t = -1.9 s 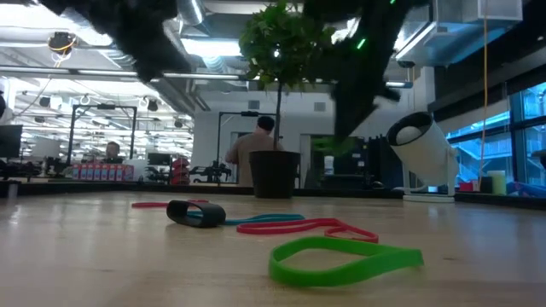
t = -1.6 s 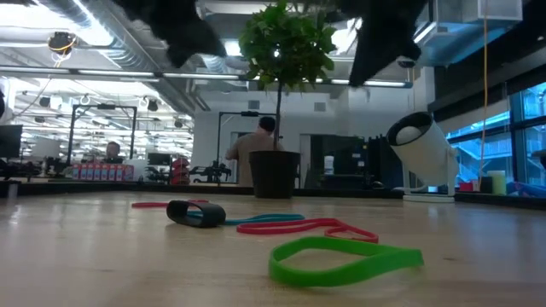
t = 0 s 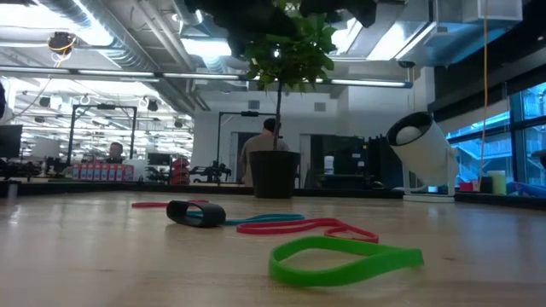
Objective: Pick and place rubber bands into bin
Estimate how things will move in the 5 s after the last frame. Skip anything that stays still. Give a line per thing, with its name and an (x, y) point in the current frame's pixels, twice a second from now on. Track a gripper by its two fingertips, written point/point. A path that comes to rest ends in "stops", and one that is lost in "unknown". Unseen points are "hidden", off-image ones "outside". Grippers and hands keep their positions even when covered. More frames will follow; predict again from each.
robot's left gripper: (297, 31)/(297, 31) (219, 27)/(219, 26) outside outside outside outside (88, 47)/(90, 41) (199, 69)/(199, 69) (197, 96)/(197, 96) (182, 95)/(182, 95) (176, 91)/(176, 91)
robot's right gripper: (302, 14)/(302, 15) (339, 57)/(342, 65) (434, 100)/(432, 106) (447, 103)/(447, 104) (459, 99)/(458, 101) (459, 99)/(458, 102) (440, 86)/(440, 87) (403, 76)/(403, 77) outside outside outside

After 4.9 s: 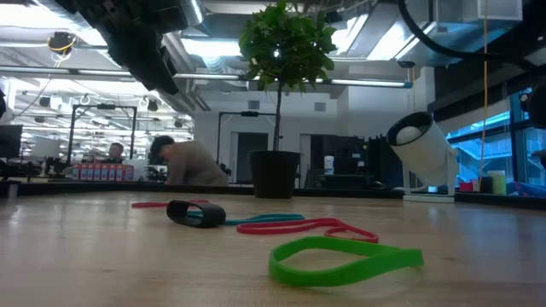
robot's left gripper: (175, 91)/(175, 91) (213, 53)/(210, 48) outside outside outside outside outside (160, 8)/(160, 8) outside outside outside
robot's right gripper: outside (519, 107)/(519, 107) outside outside outside outside (364, 7)/(368, 10) (474, 45)/(473, 47) (490, 89)/(488, 92) (494, 88)/(492, 90) (492, 81)/(490, 83)

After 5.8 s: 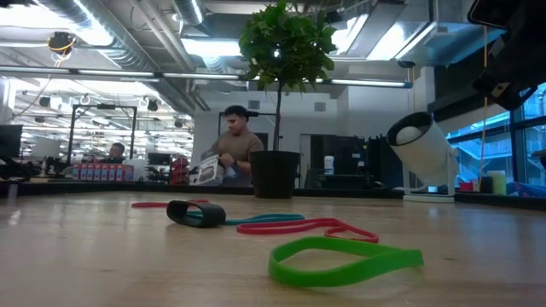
thin red rubber band: (170, 204) (170, 204) (170, 204) (174, 196) (197, 156) (220, 116) (234, 92) hidden hidden hidden hidden
robot's left gripper: outside (93, 121)/(98, 117) (200, 155)/(205, 152) (173, 212)/(175, 215) (177, 207)/(177, 208) (225, 131)/(225, 131) (216, 6)/(216, 6) outside outside outside outside
robot's right gripper: (492, 81)/(490, 84) (457, 70)/(455, 73) (439, 61)/(439, 64) (423, 64)/(422, 67) (418, 59)/(418, 62) (418, 58)/(418, 61) (420, 64)/(420, 67) (420, 63)/(420, 66) (423, 62)/(423, 65) (422, 57)/(421, 60) (422, 57)/(421, 60)

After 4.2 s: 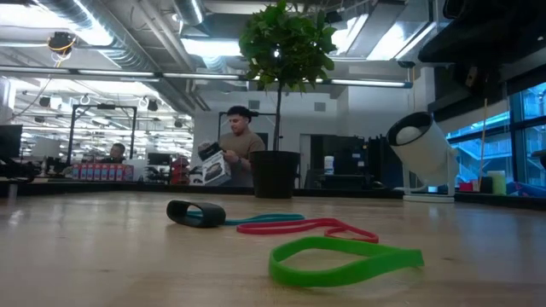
wide black rubber band: (196, 214) (196, 214) (196, 214) (196, 214) (196, 214) (196, 214) (196, 214) (195, 216) (184, 188) (273, 90) hidden
robot's left gripper: outside outside (89, 38)/(101, 25) (200, 38)/(200, 38) (153, 95)/(153, 95) (142, 86)/(142, 86) (132, 90)/(132, 89) (133, 88)/(133, 88) (130, 86)/(130, 85) (170, 38)/(165, 28) outside
robot's right gripper: (422, 59)/(422, 62) (422, 57)/(421, 60) (423, 62)/(423, 65) (422, 58)/(422, 59) (360, 48)/(360, 48) (261, 113)/(267, 117) (194, 183)/(218, 186) (178, 208)/(201, 210) (196, 182)/(198, 183) (281, 76)/(281, 76) (303, 14)/(303, 14)

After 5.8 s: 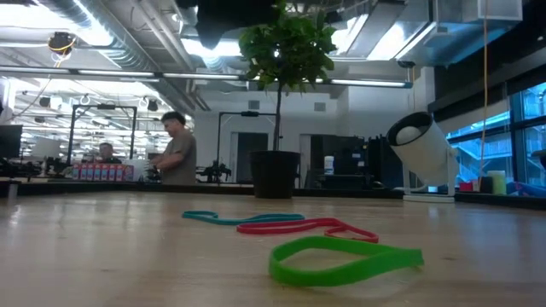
robot's left gripper: (279, 14)/outside (277, 8)/outside outside (239, 32)/(239, 31) outside outside outside outside outside (191, 79)/(190, 79) (161, 126)/(161, 126)
robot's right gripper: outside outside outside (378, 24)/(376, 30) (458, 46)/(457, 48) (462, 51)/(462, 52) (479, 49)/(478, 50) (489, 47)/(489, 48) (489, 46)/(487, 49) (438, 50)/(438, 51) (380, 99)/(380, 101)

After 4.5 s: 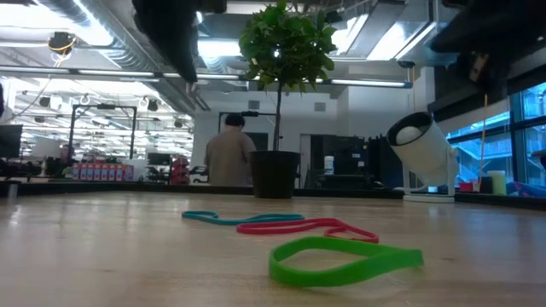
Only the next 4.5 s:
blue rubber band: (243, 218) (243, 218) (243, 218) (244, 218) (245, 218) (245, 218) (245, 218) (246, 210) (247, 202) (247, 194)
robot's left gripper: (191, 79)/(190, 79) (161, 126)/(161, 126) (142, 90)/(142, 90) (136, 71)/(136, 71) (137, 73)/(137, 73) (137, 74)/(137, 73) (137, 74)/(137, 73) (137, 73)/(137, 73) (137, 73)/(137, 73) (144, 68)/(143, 66)
robot's right gripper: (438, 50)/(438, 51) (380, 99)/(380, 101) (284, 182)/(289, 181) (288, 223)/(292, 221) (293, 223)/(293, 223) (284, 190)/(286, 189) (292, 205)/(302, 202) (285, 224)/(296, 222) (301, 244)/(302, 244) (284, 167)/(284, 167)

